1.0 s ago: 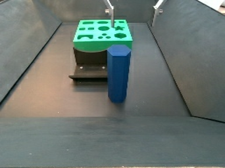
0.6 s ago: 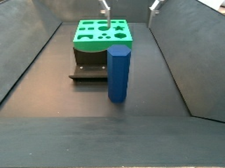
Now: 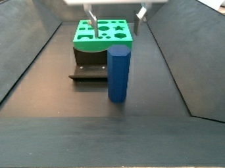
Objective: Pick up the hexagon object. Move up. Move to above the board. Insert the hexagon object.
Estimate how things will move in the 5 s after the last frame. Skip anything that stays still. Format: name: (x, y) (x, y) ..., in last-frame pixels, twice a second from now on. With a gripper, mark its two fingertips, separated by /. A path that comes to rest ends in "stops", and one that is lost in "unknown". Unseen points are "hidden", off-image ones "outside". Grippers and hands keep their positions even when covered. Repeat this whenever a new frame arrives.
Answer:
blue hexagonal prism: (118, 73) (120, 73) (121, 73) (121, 72) (122, 71) (126, 56) (141, 34) (151, 16) (154, 3) (145, 0) (136, 0)
gripper: (99, 38)/(134, 35) (103, 57)/(136, 50) (111, 63)/(130, 58) (113, 61)/(127, 58) (115, 60)/(129, 57) (115, 43)/(131, 41) (133, 17)/(150, 14) outside outside outside outside

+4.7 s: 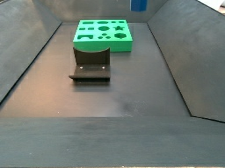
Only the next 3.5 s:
blue hexagonal prism: (140, 0) (132, 0) (128, 0) (126, 0) (124, 0) (123, 5) (124, 13) (121, 18)
gripper: outside outside outside outside outside outside outside (115, 4)/(125, 3)

